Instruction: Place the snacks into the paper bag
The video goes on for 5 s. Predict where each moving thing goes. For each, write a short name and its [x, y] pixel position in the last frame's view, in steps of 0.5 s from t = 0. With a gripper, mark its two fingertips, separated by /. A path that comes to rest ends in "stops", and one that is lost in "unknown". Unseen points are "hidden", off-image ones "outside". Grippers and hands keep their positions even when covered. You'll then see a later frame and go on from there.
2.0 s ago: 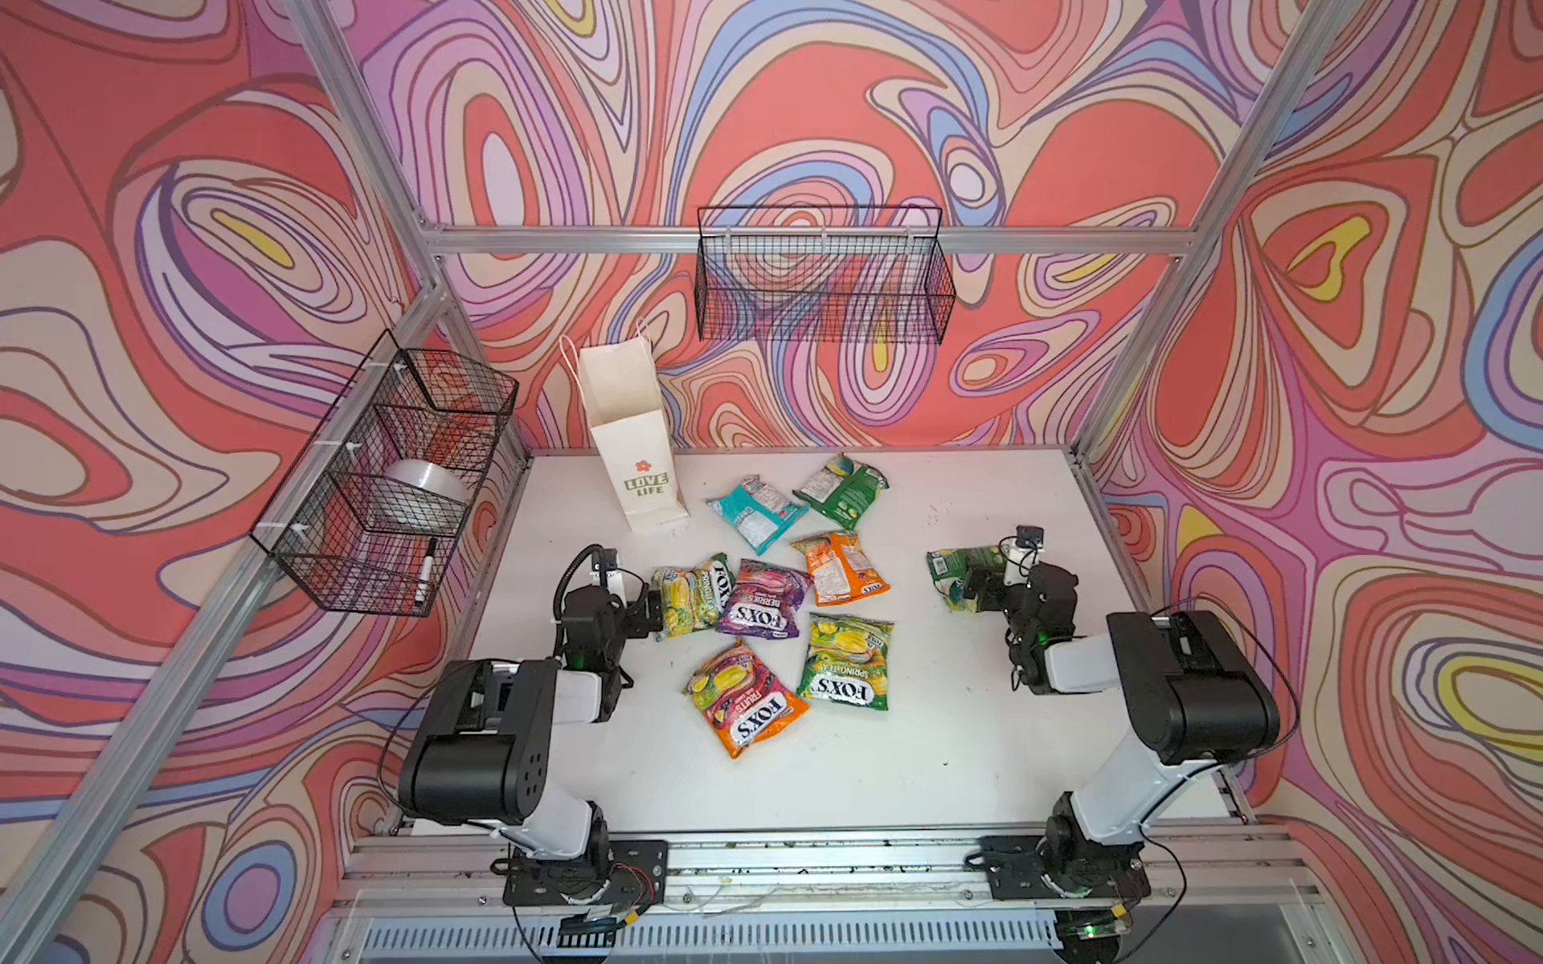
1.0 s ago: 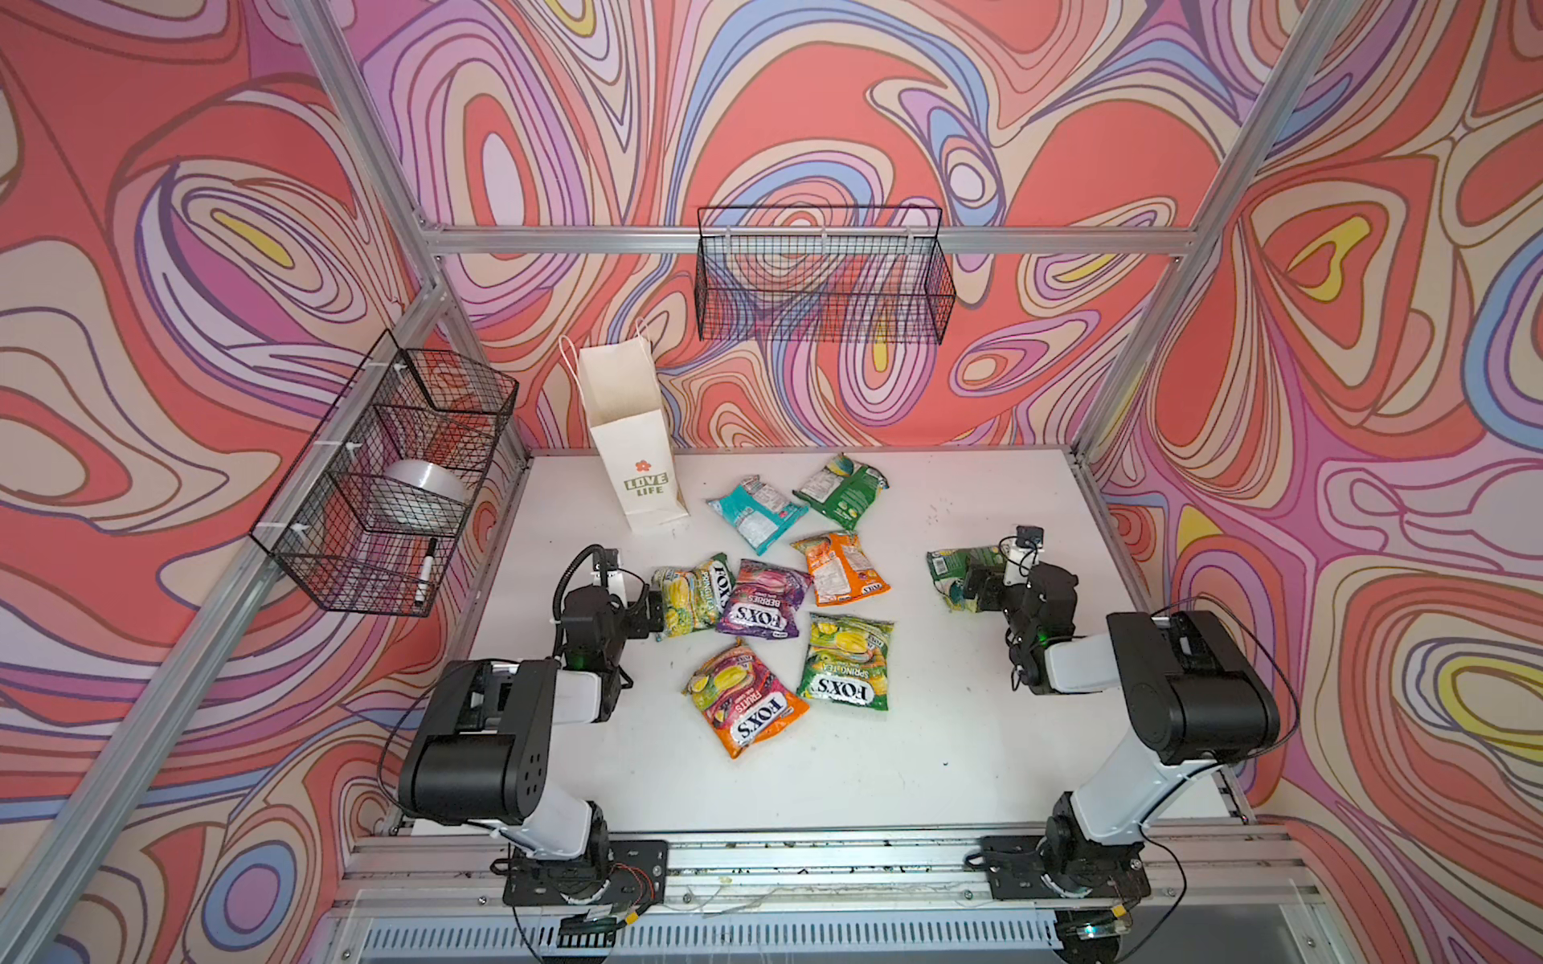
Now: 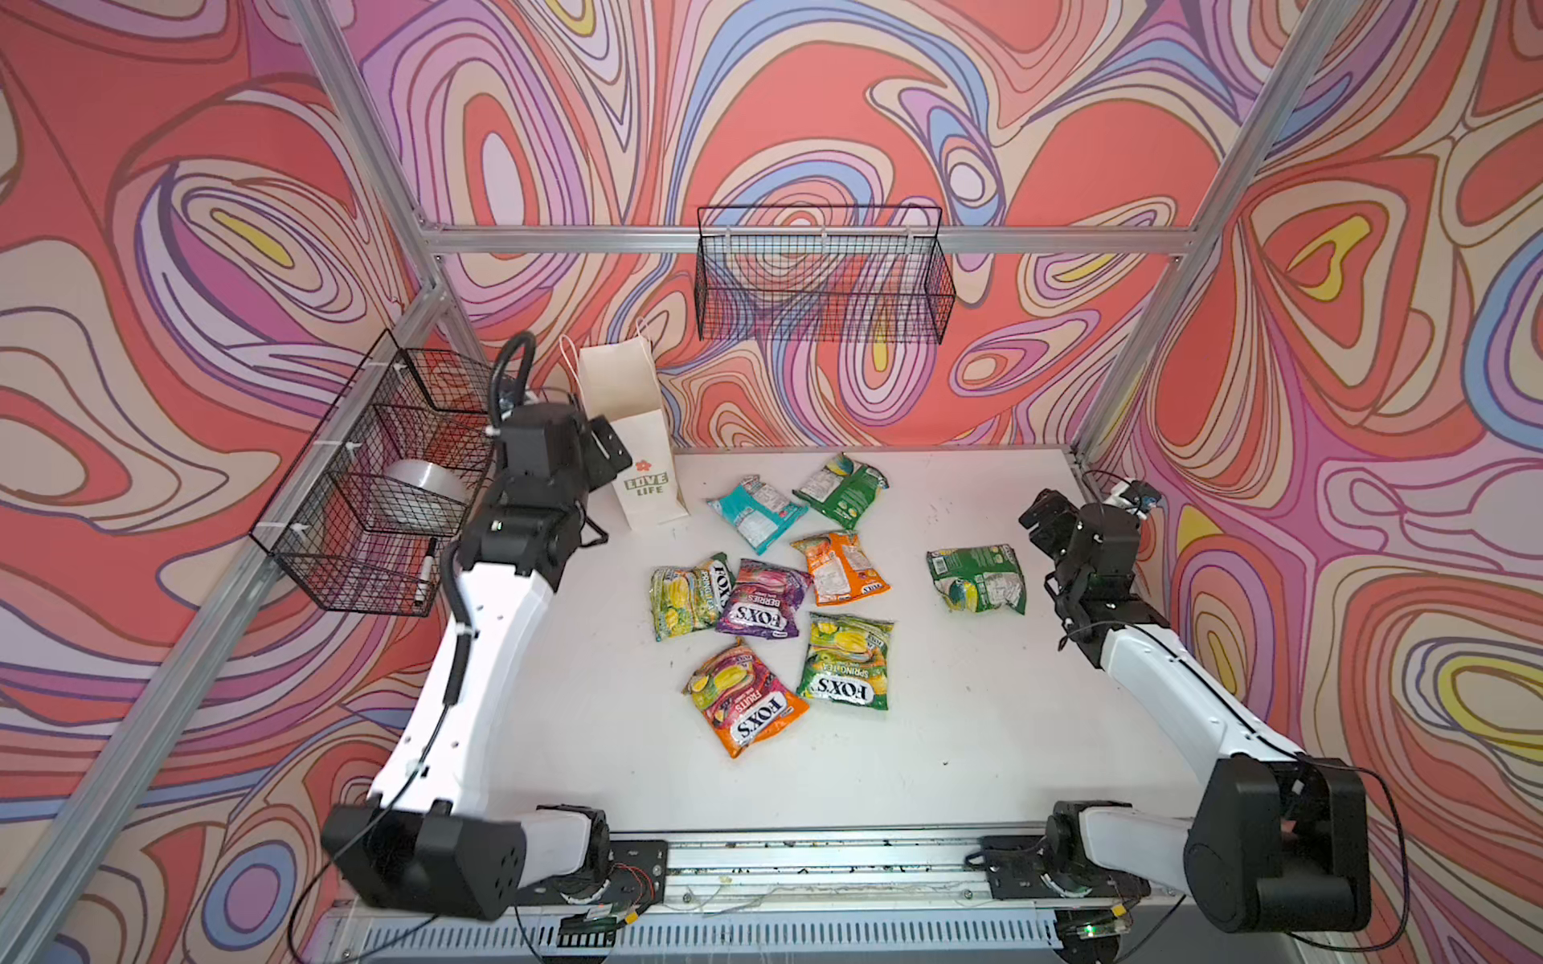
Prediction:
white paper bag: [632, 439] [632, 439] [630, 439] [613, 409] [582, 388] [593, 535] [594, 635] [600, 612] [605, 599] stops
robot's left gripper: [539, 467]/[604, 433] [559, 428]/[607, 401] [577, 414]/[580, 413] [577, 385]/[578, 385] [534, 387]/[535, 387] [537, 528]/[538, 527] [552, 636]/[553, 635] [556, 624]/[557, 623] [563, 620]/[564, 620] [568, 626]/[568, 626] [578, 623]/[579, 622]
robot's right gripper: [1043, 492]/[1089, 529] [1028, 501]/[1070, 539] [1010, 518]/[1053, 553] [1001, 525]/[1045, 559] [959, 538]/[1005, 567] [938, 553]/[985, 579] [944, 567]/[992, 593] [978, 573]/[1029, 605] [994, 570]/[1040, 604] [971, 561]/[1008, 587] [969, 566]/[978, 573]

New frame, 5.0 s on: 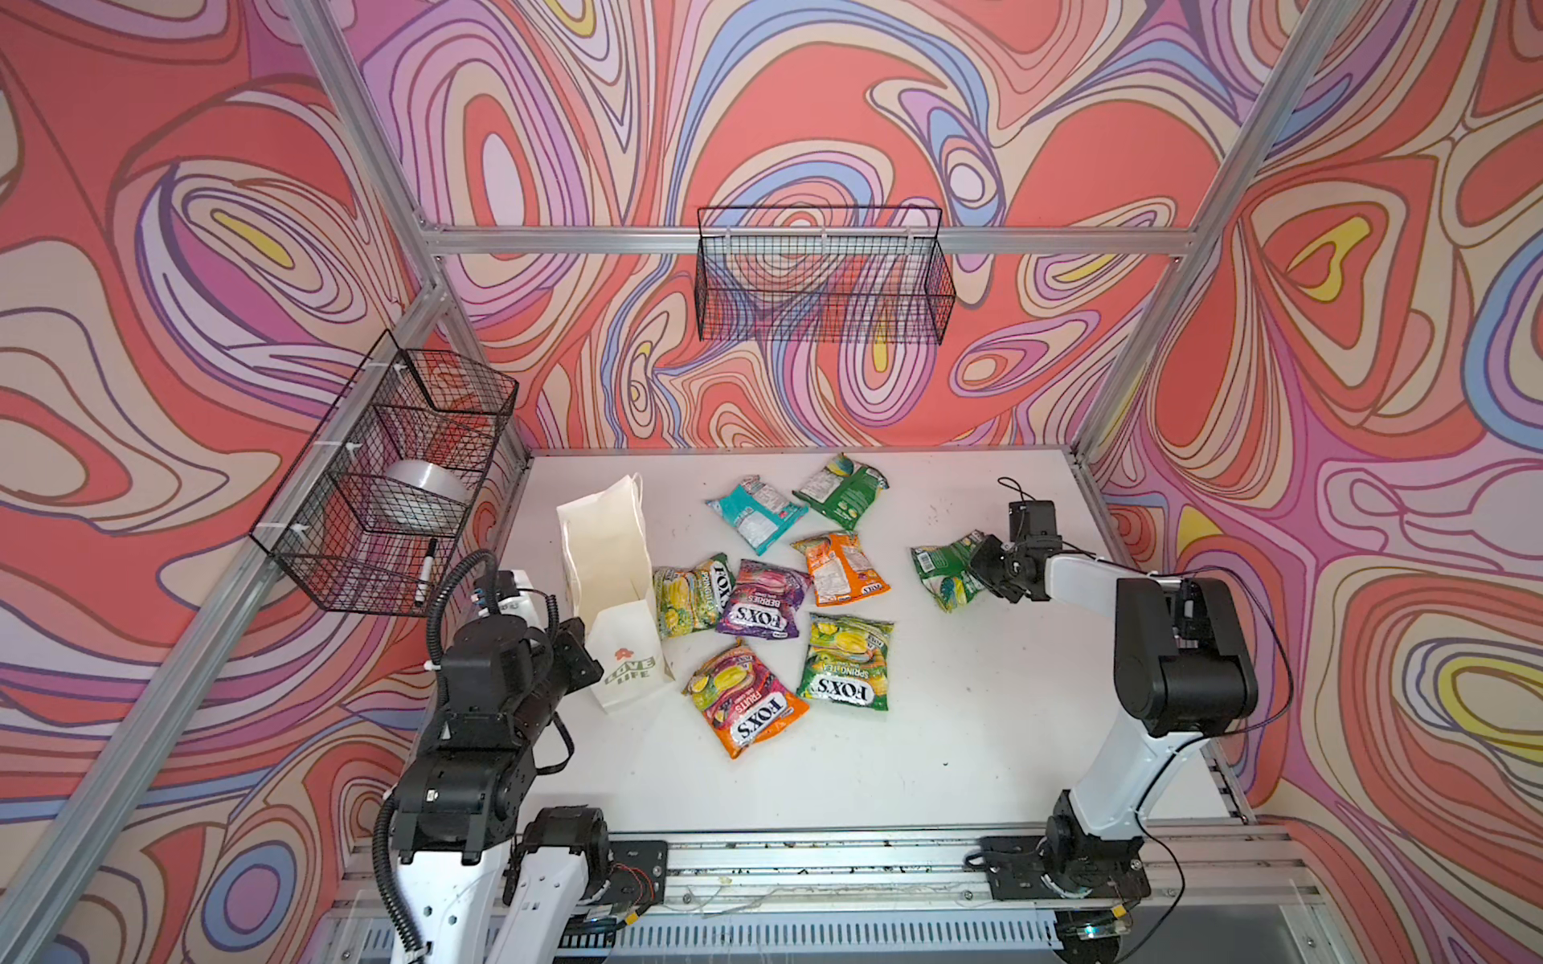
green Fox's candy packet: [955, 571] [935, 554] [894, 497] [762, 466] [628, 483] [622, 514] [617, 545] [624, 592] hidden [620, 612] [620, 612]
robot's right gripper: [969, 566]/[978, 573] [980, 566]/[985, 570] [947, 505]/[951, 508] [775, 428]/[780, 428] [639, 464]/[645, 464] [656, 484]/[662, 484] [631, 538]/[637, 537] [598, 546]/[641, 531] [597, 515]/[657, 487] [782, 496]/[838, 486] [860, 593]/[911, 600]

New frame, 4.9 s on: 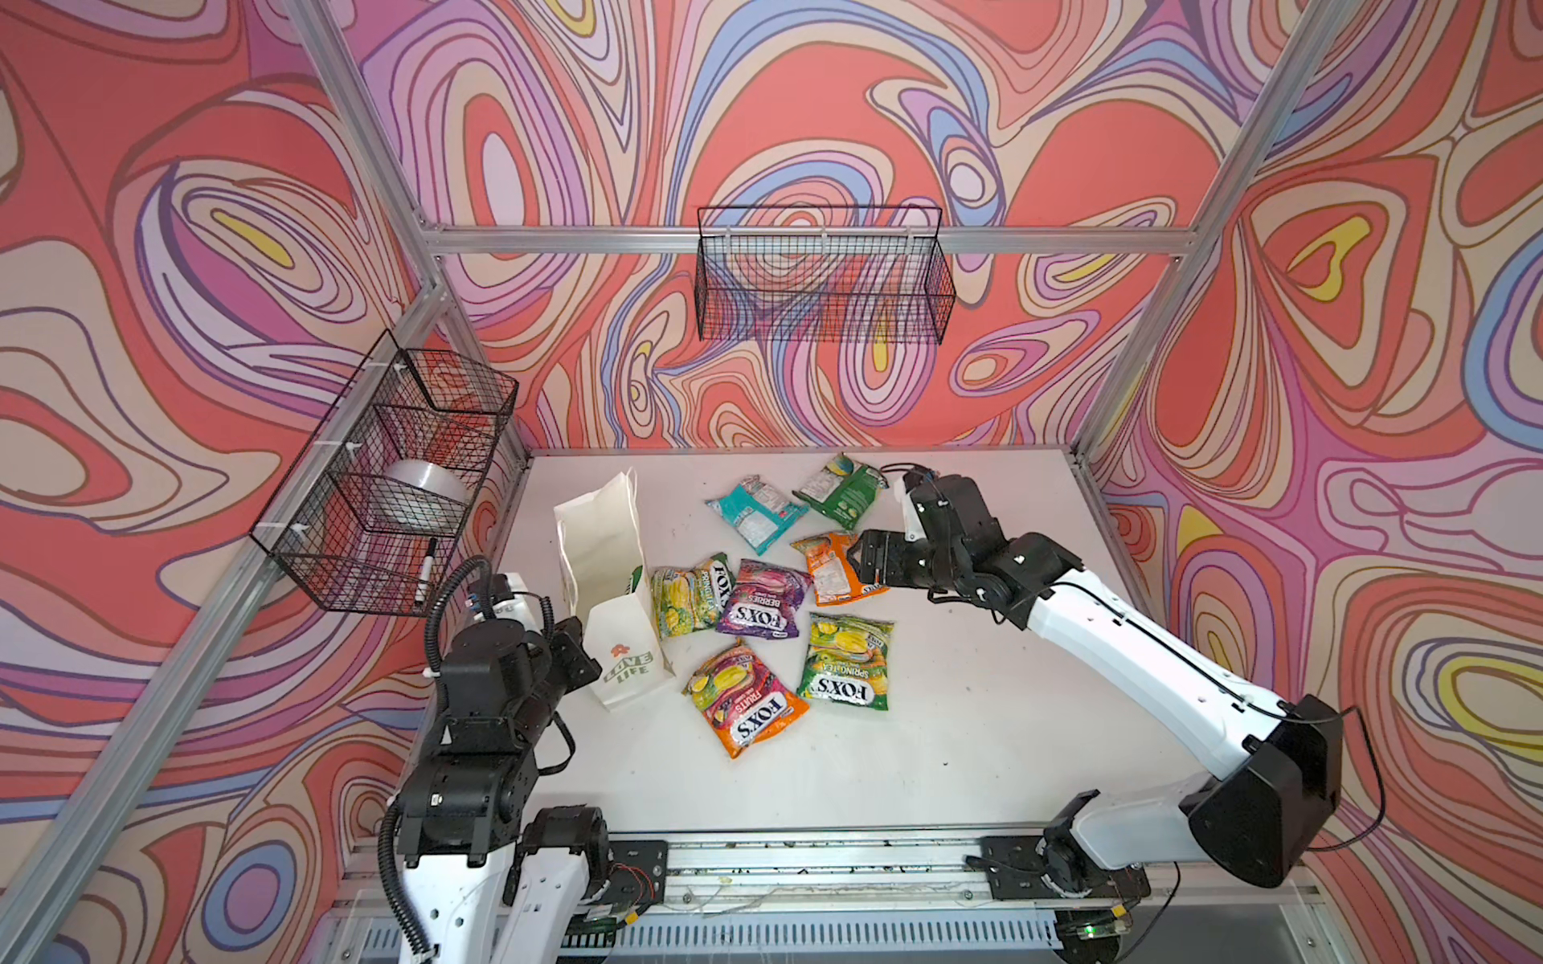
yellow-green Fox's candy packet: [846, 660] [846, 660] [846, 660] [844, 656] [844, 656] [853, 632] [846, 563] [756, 502] [646, 446] [642, 469] [639, 492]
robot's right gripper: [848, 554]/[899, 557] [862, 650]/[913, 663] [843, 656]/[894, 666] [843, 646]/[889, 657] [849, 648]/[869, 653] [866, 633]/[872, 634] [861, 555]/[865, 555] [779, 457]/[782, 457] [667, 436]/[670, 435] [631, 474]/[633, 474] [655, 475]/[657, 474]

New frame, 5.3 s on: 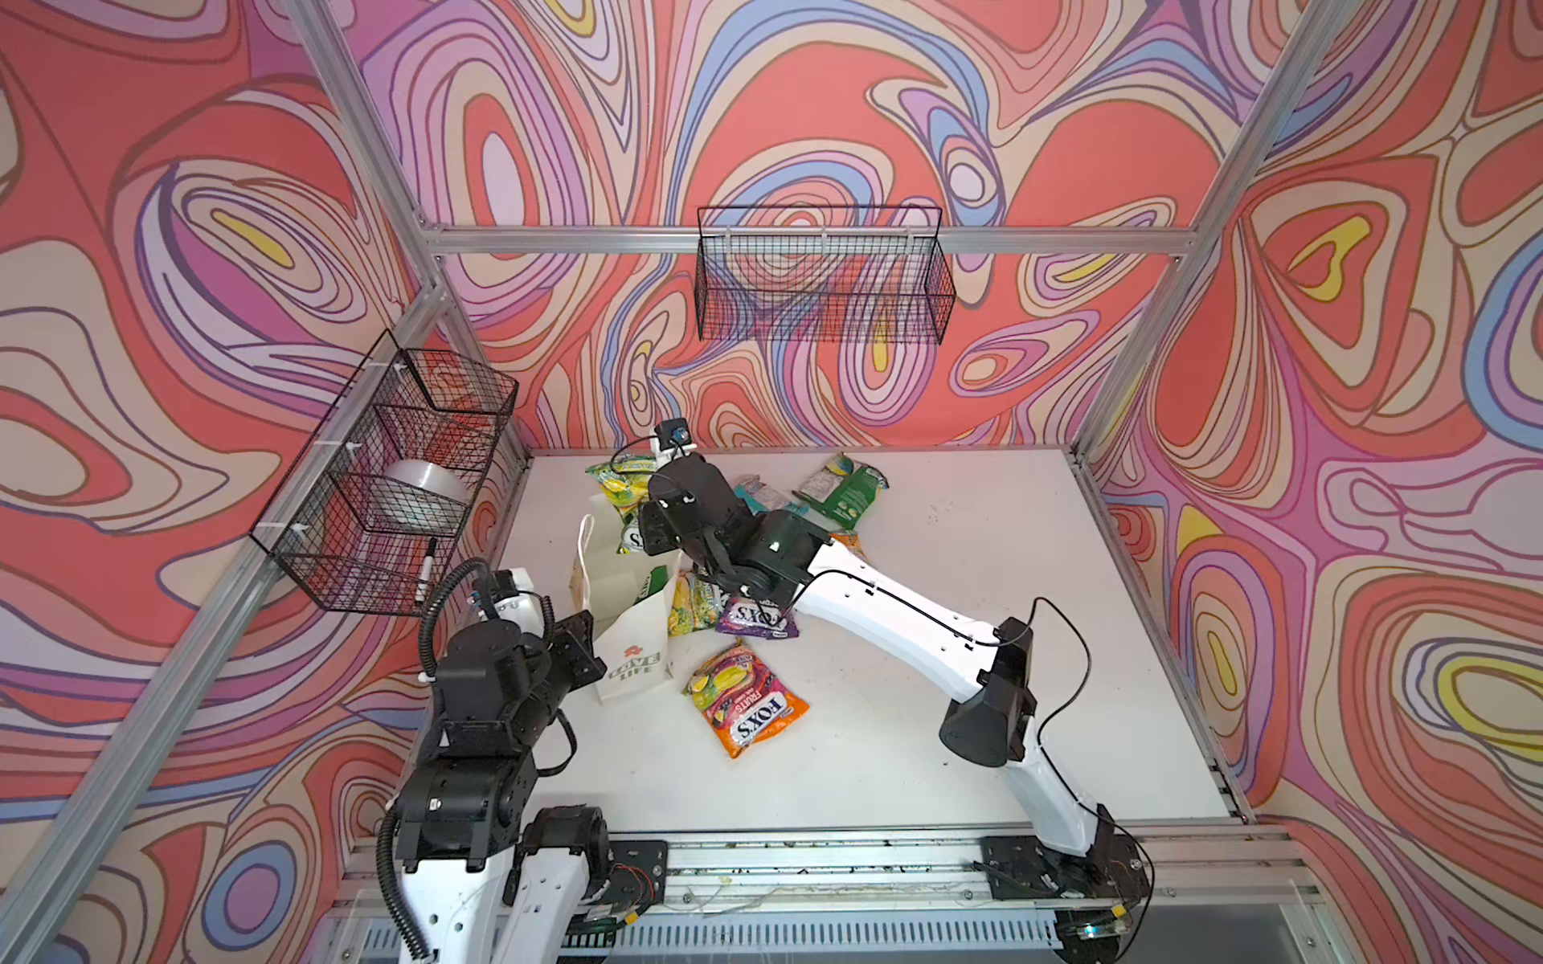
yellow-green Fox's candy packet: [636, 506] [622, 524] [610, 542] [607, 577] [606, 598] stops
orange-pink Fox's candy packet: [745, 699] [745, 699] [745, 699] [745, 699] [745, 699] [745, 699] [740, 700] [732, 699] [738, 694] [758, 689] [778, 675]
robot's right gripper: [654, 493]/[656, 492] [631, 520]/[648, 515] [612, 531]/[646, 519] [605, 504]/[655, 484] [692, 544]/[756, 512] [751, 655]/[806, 628] [728, 722]/[777, 694] [714, 721]/[763, 693] [732, 709]/[756, 696] [746, 708]/[758, 702] [781, 683]/[793, 680]

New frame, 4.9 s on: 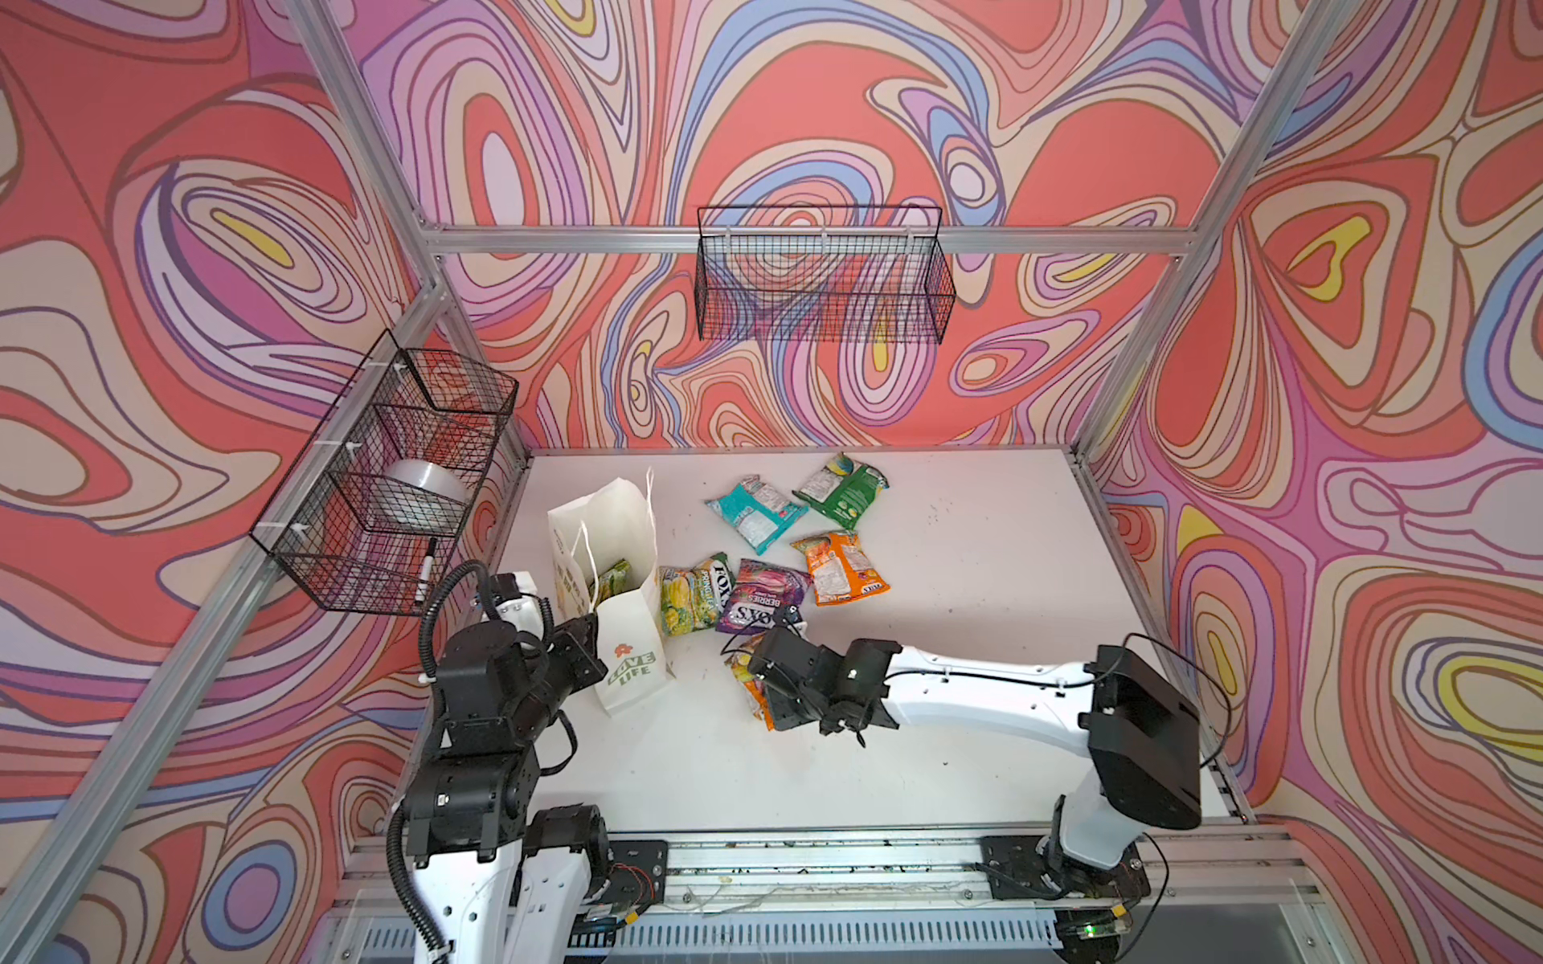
yellow-green Fox's candy packet: [612, 600] [615, 603] [617, 609] [617, 615] hidden hidden hidden hidden [615, 631] [615, 631] [626, 617]
orange-pink Fox's candy packet: [774, 684] [781, 621] [725, 520] [624, 511] [611, 525] [598, 539] [596, 563] [601, 594] [606, 624] [607, 636] hidden
robot's right gripper: [780, 696]/[791, 693] [797, 638]/[809, 636] [728, 537]/[741, 533] [621, 534]/[634, 528] [593, 544]/[604, 540] [601, 553]/[611, 550] [595, 566]/[617, 560] [591, 558]/[628, 547] [630, 493]/[690, 479] [621, 526]/[662, 515] [661, 535]/[661, 535]

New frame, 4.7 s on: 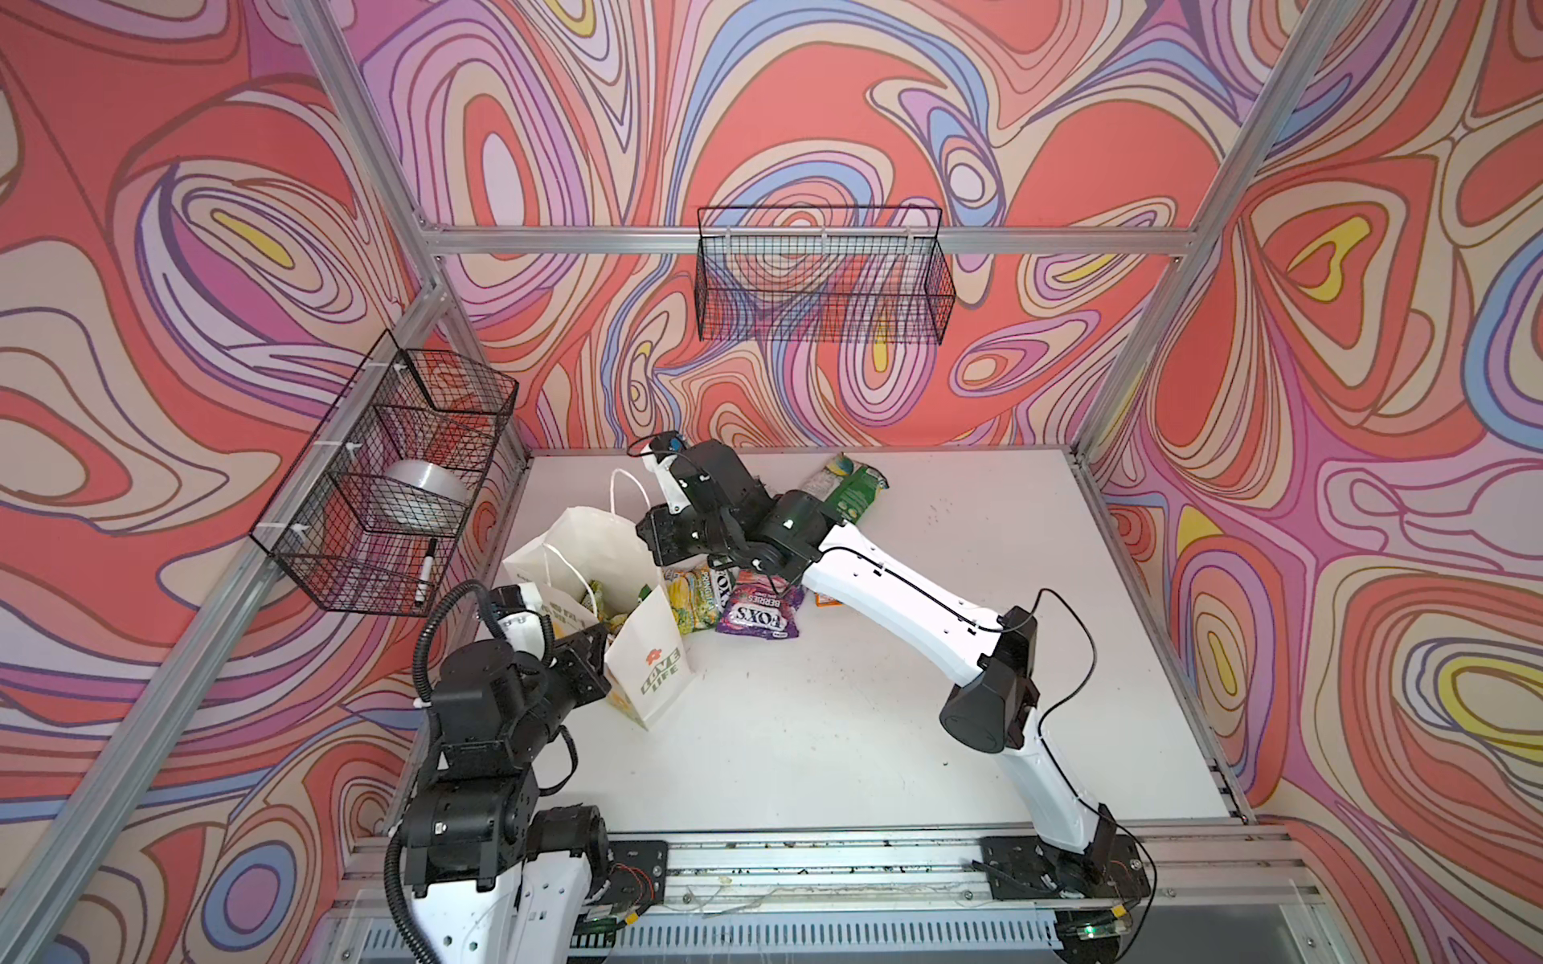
white paper bag: [610, 615] [636, 612] [714, 593] [719, 597] [725, 602] [715, 600] [700, 600] stops
yellow-green Fox's candy packet: [615, 631] [634, 607] [718, 586] [725, 593] [732, 601] [725, 597] [712, 594] stops
orange-pink Fox's candy packet: [607, 636] hidden hidden hidden [716, 617] [706, 610] [691, 609] [680, 615] stops
purple Fox's candy packet: [762, 600] [762, 600] [817, 593] [837, 598] [857, 604] stops
yellow-green Fox's candy packet: [692, 595] [697, 593] hidden hidden hidden hidden [813, 564] stops
orange snack packet: [839, 566] [839, 566] hidden hidden [931, 562] hidden hidden [935, 562] stops
robot's left gripper: [601, 628]/[602, 628] [610, 606]/[611, 605] [658, 572]/[659, 571] [598, 601]/[644, 580] [636, 579]/[706, 574] [670, 554]/[672, 554] [628, 561]/[630, 561] [619, 570]/[620, 570] [632, 567]/[633, 567] [636, 567]/[637, 567] [644, 568]/[645, 568]
robot's right gripper: [639, 529]/[644, 527] [698, 540]/[698, 540] [765, 525]/[765, 525] [749, 547]/[749, 547] [758, 550]/[758, 550] [765, 551]/[765, 551] [737, 535]/[737, 535] [720, 543]/[742, 538] [751, 471]/[821, 460] [948, 496]/[1009, 518] [952, 547]/[995, 580]

